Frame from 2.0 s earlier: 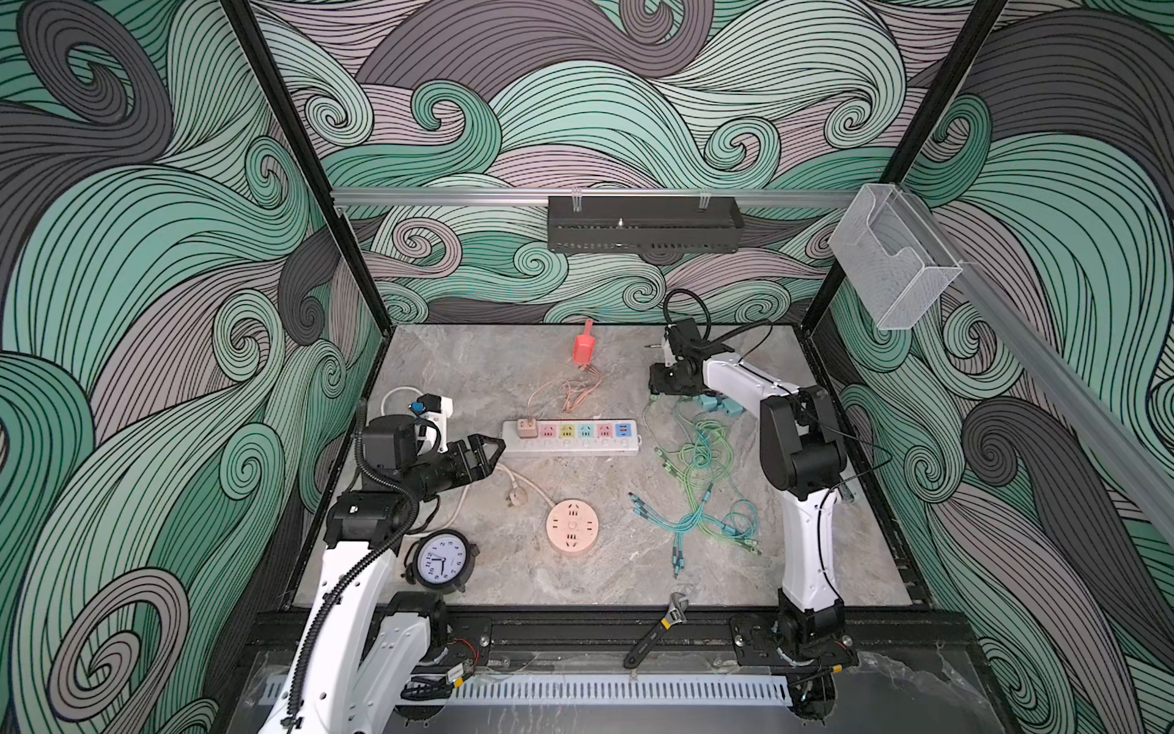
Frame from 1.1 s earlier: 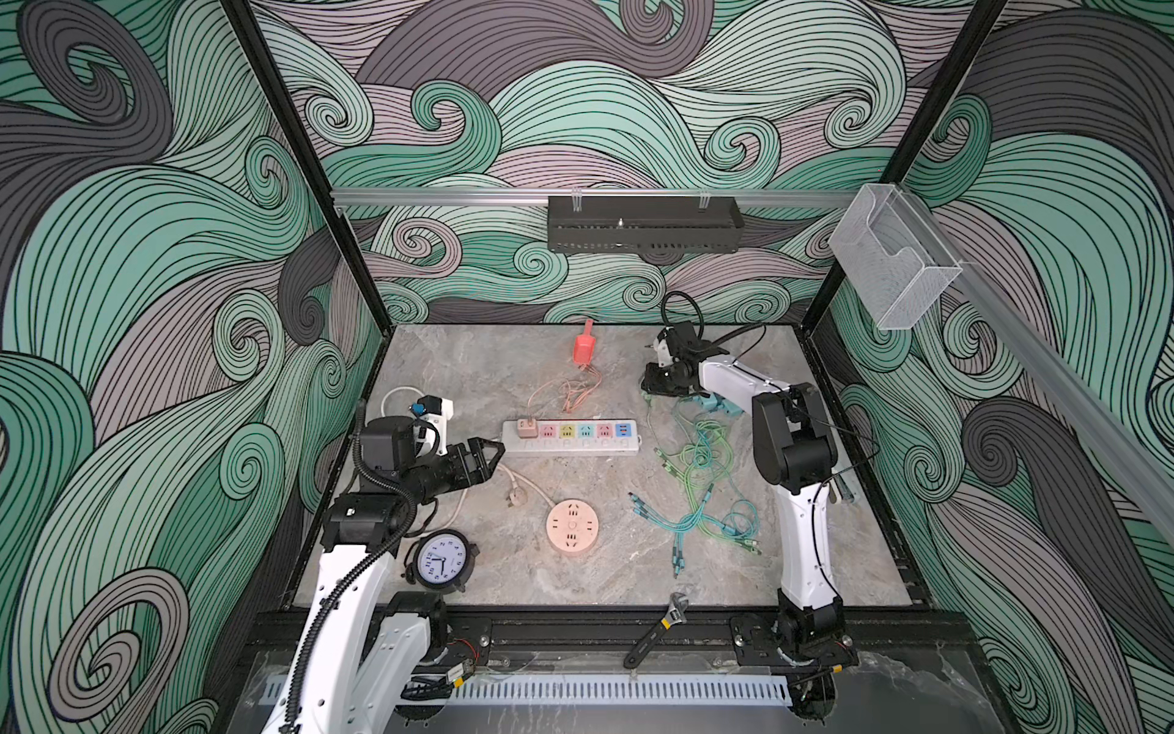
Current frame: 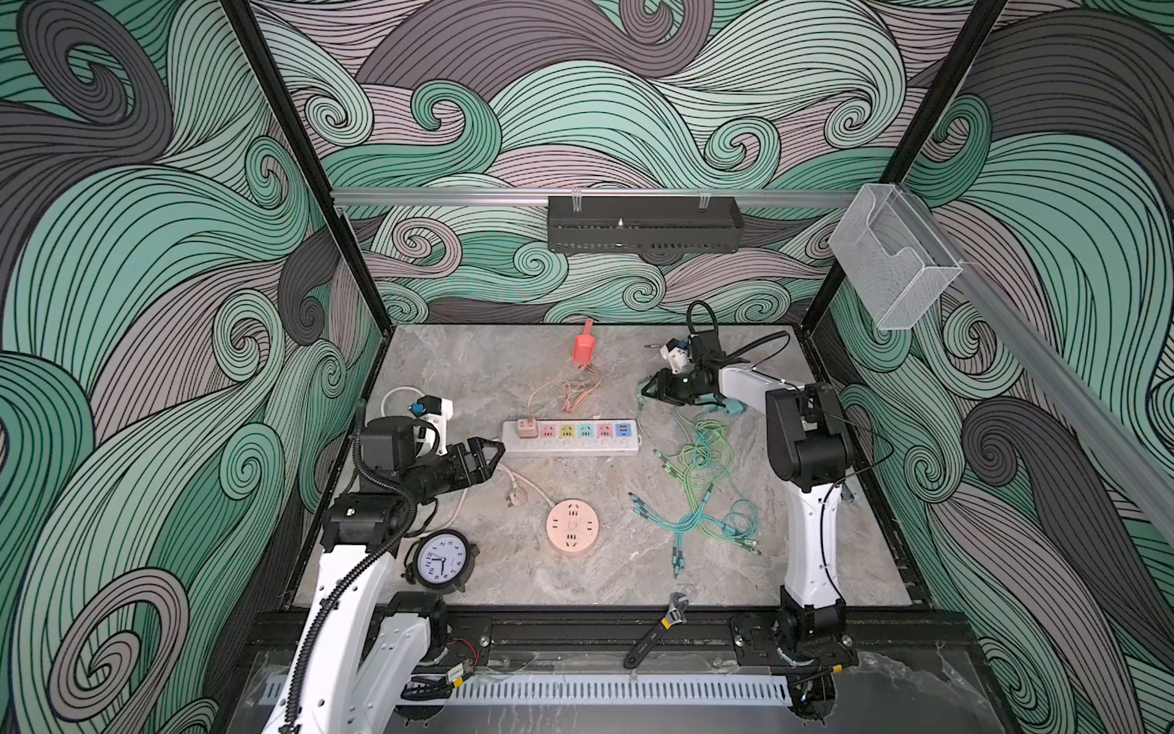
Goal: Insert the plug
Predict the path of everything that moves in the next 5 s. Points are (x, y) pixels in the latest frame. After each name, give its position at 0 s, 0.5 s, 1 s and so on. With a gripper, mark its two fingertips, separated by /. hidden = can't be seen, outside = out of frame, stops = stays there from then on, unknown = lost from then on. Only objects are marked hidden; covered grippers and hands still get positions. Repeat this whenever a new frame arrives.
light green charger plug: (644, 391) (649, 396) (649, 400) (649, 400) (649, 400) (648, 397) (645, 384) (650, 350) (664, 319) (694, 278) (734, 247)
robot's right gripper: (643, 391)/(653, 394) (653, 386)/(674, 389) (635, 384)/(664, 382) (641, 393)/(668, 394) (644, 392)/(664, 394) (647, 392)/(662, 393) (636, 381)/(652, 379) (643, 357)/(658, 352) (655, 334)/(671, 327) (686, 286)/(704, 279) (726, 252)/(747, 246)

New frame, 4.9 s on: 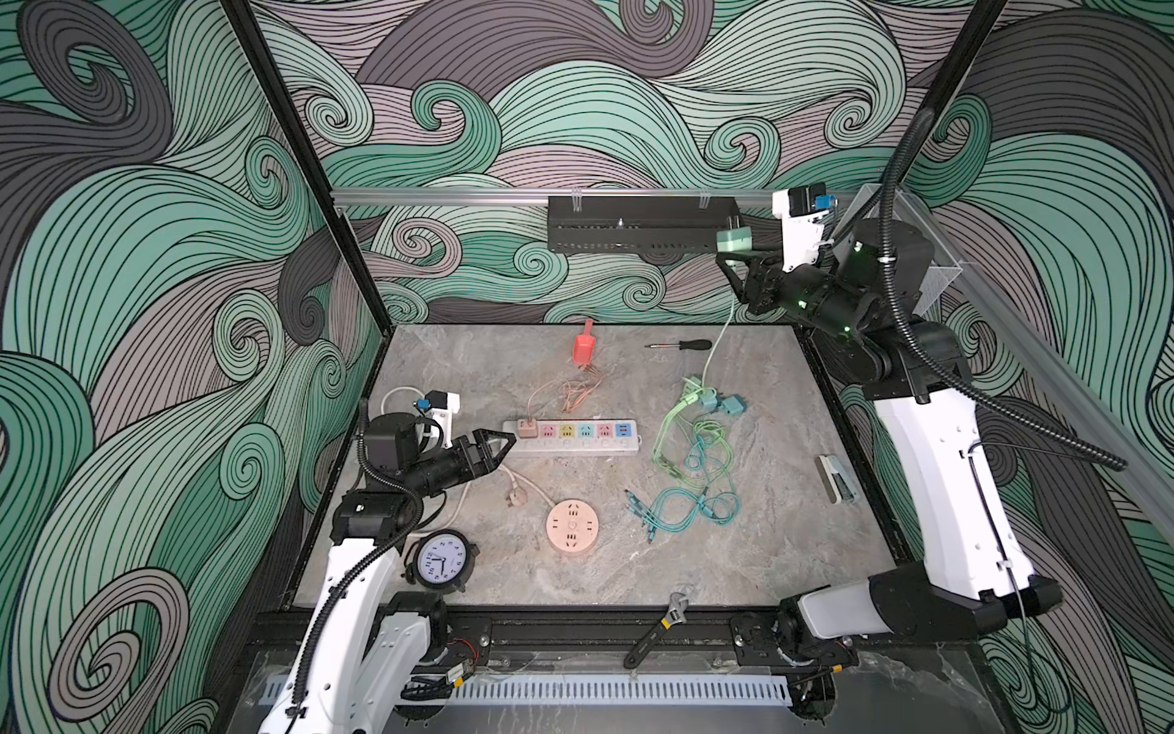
light green charger plug: (734, 240) (734, 272) (690, 347) (627, 413) (604, 434) (596, 447) (596, 453) (598, 453) (602, 451) (596, 433) (591, 418)
robot's left gripper: (491, 448)/(514, 438) (492, 447)/(515, 436) (496, 445)/(517, 432) (508, 444)/(527, 430) (549, 441)/(562, 433) (573, 449)/(585, 443) (579, 453)/(590, 448) (586, 457)/(593, 454) (587, 458)/(592, 456) (584, 441)/(590, 440) (582, 422)/(587, 423)
robot's right gripper: (721, 255)/(742, 249) (732, 271)/(753, 264) (679, 359)/(694, 352) (622, 427)/(633, 415) (600, 453)/(608, 437) (592, 466)/(599, 448) (590, 471)/(596, 452) (590, 470)/(596, 451) (592, 471)/(602, 445) (623, 468)/(641, 439) (624, 480)/(634, 462)

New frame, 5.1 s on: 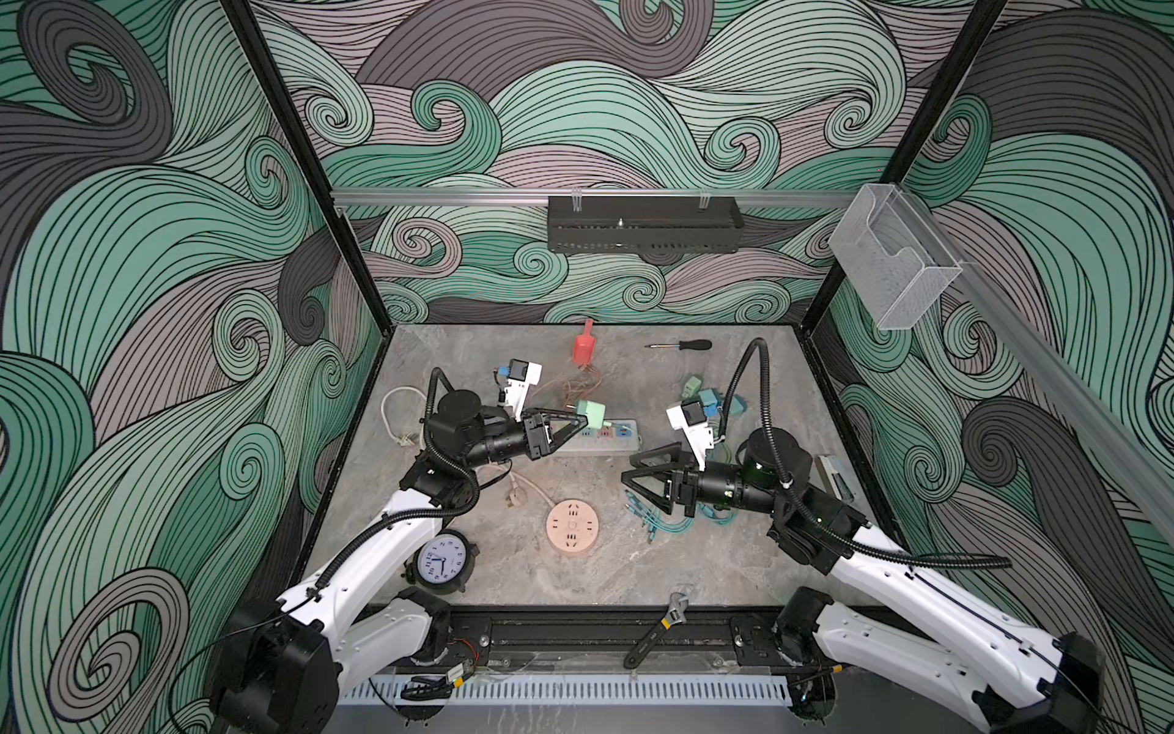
light green charger plug: (591, 415) (598, 409) (600, 417) (604, 422) (604, 424) (610, 421) (622, 394) (617, 352) (613, 310) (597, 332) (598, 374)
robot's left gripper: (582, 419)/(587, 421) (591, 412)/(593, 416) (593, 420)/(594, 426) (598, 428)/(599, 433) (598, 430)/(600, 436) (590, 441)/(599, 453) (563, 446)/(579, 455) (514, 449)/(536, 446) (499, 462)/(521, 454) (486, 462)/(506, 448) (487, 449)/(507, 434)
robot's right gripper: (622, 476)/(630, 460) (610, 454)/(613, 443) (606, 441)/(607, 429) (606, 435)/(605, 424) (602, 428)/(601, 422) (608, 429)/(609, 424) (641, 392)/(646, 388) (652, 341)/(660, 337) (624, 276)/(632, 274) (579, 356)/(586, 351) (596, 385)/(602, 379)

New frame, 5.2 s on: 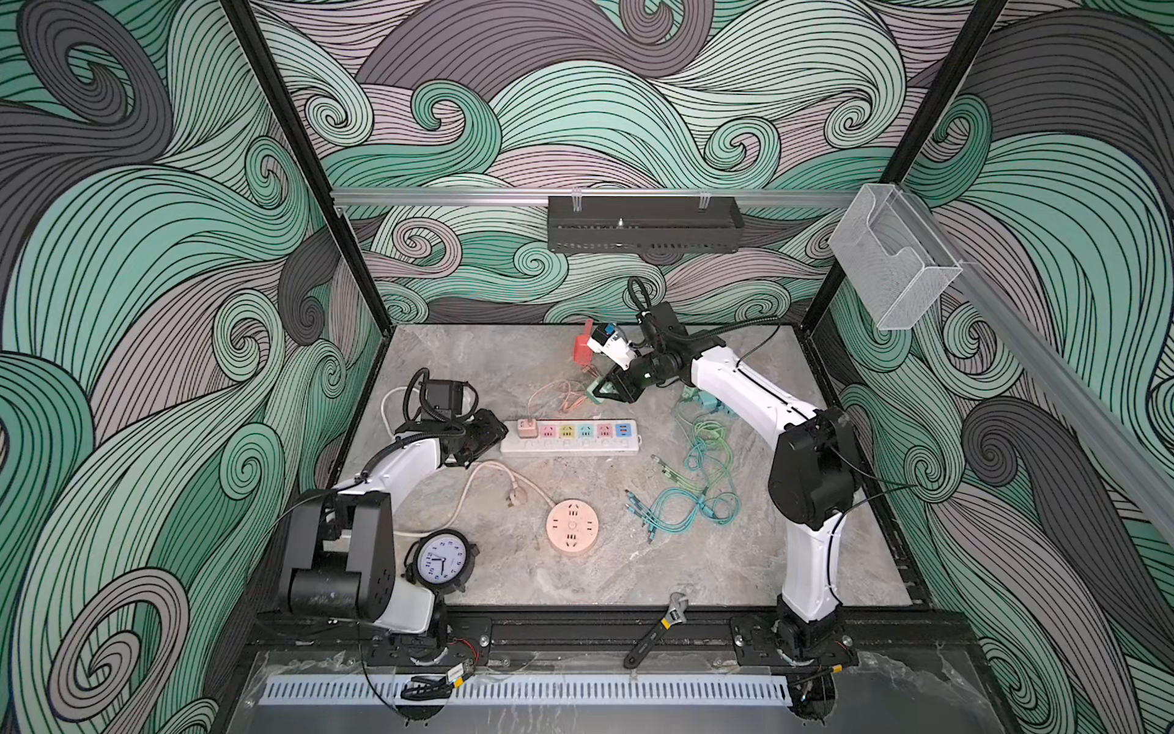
light green charger plug: (598, 391) (576, 407) (569, 411) (567, 421) stops
robot's left gripper: (490, 442)/(507, 429) (491, 442)/(505, 432) (495, 447)/(507, 438) (496, 450)/(507, 441) (496, 449)/(507, 441) (496, 449)/(507, 441) (497, 449)/(507, 441) (497, 448)/(507, 441) (495, 451)/(508, 440) (476, 441)/(492, 427) (462, 439)/(480, 423)
robot's right gripper: (595, 393)/(600, 386) (575, 414)/(577, 405) (569, 418)/(571, 408) (567, 428)/(568, 418) (569, 426)/(569, 416) (568, 432)/(568, 422) (567, 432)/(567, 422) (567, 434)/(567, 423) (568, 433)/(567, 423) (567, 434)/(567, 421) (570, 448)/(573, 412)

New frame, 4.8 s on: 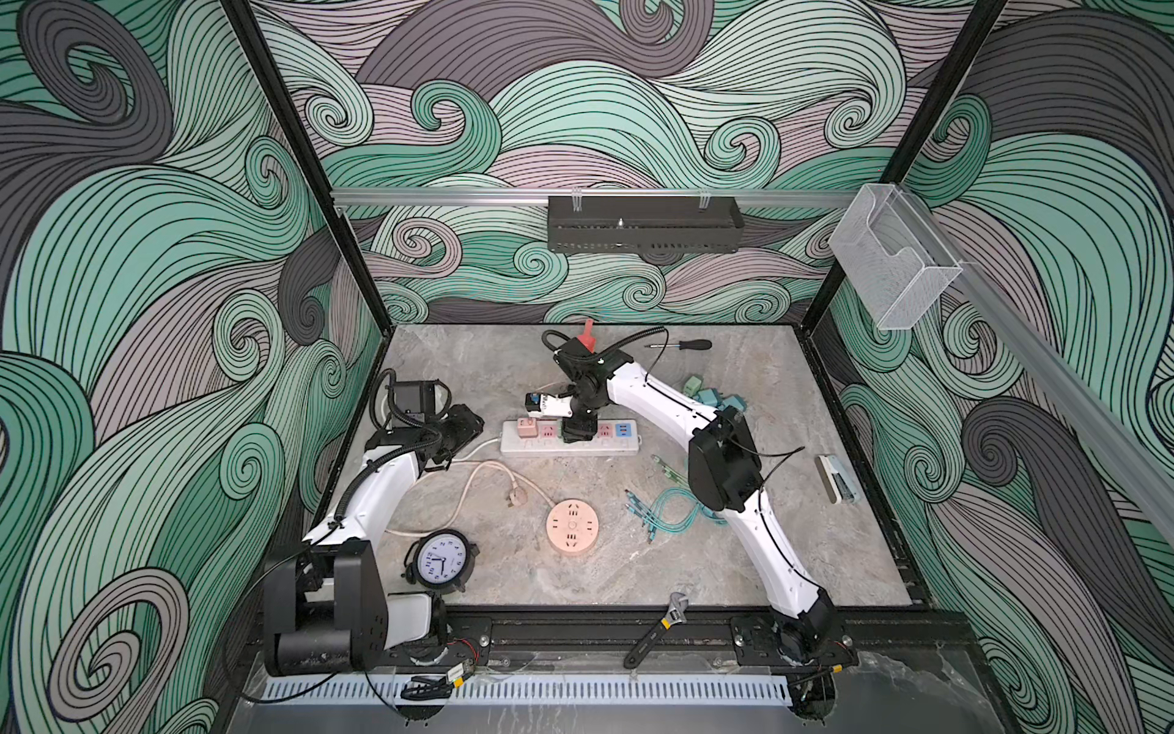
robot's right gripper: (567, 441)/(568, 417) (577, 447)/(582, 408) (592, 461)/(597, 423) (588, 467)/(590, 430) (588, 481)/(587, 447) (602, 470)/(605, 434) (628, 426)/(651, 403) (669, 397)/(700, 389) (683, 378)/(710, 375) (680, 374)/(702, 373) (683, 384)/(705, 385)

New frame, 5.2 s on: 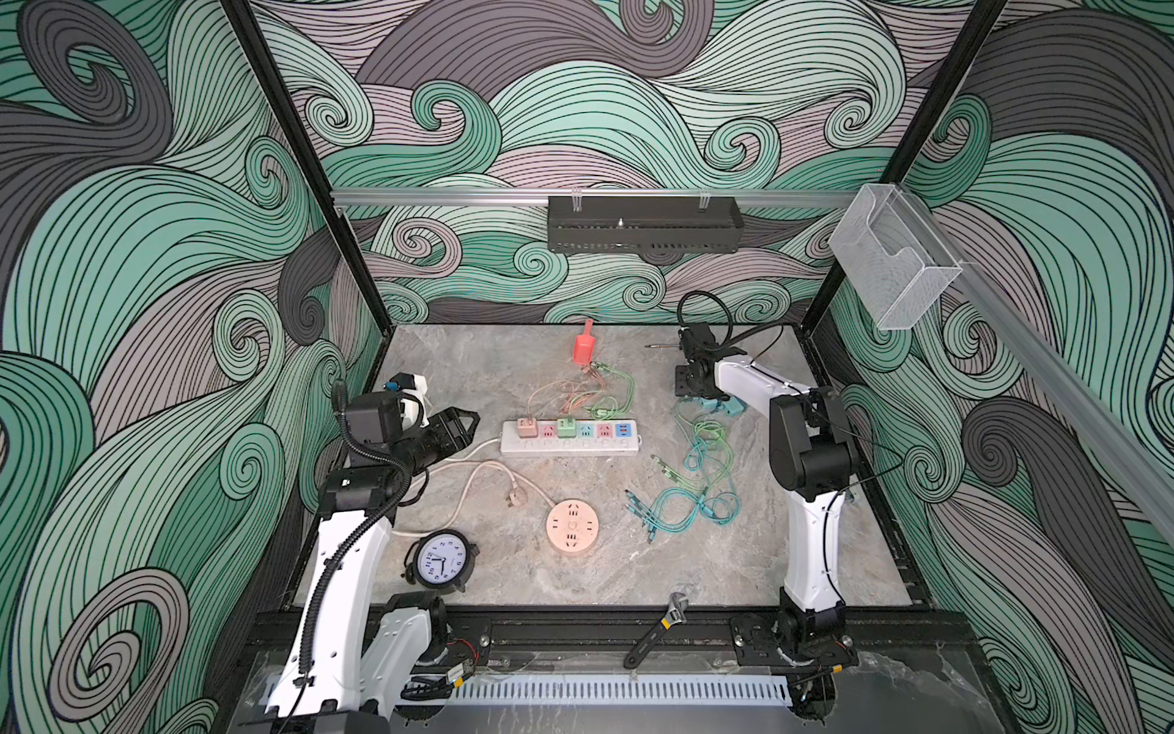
robot's right gripper: (684, 385)/(706, 386) (683, 384)/(704, 386) (682, 378)/(698, 381) (681, 379)/(691, 381) (657, 383)/(665, 385) (646, 391)/(653, 394) (648, 403)/(656, 405) (649, 406)/(667, 408) (646, 397)/(672, 391) (647, 409)/(671, 403) (648, 407)/(664, 403)

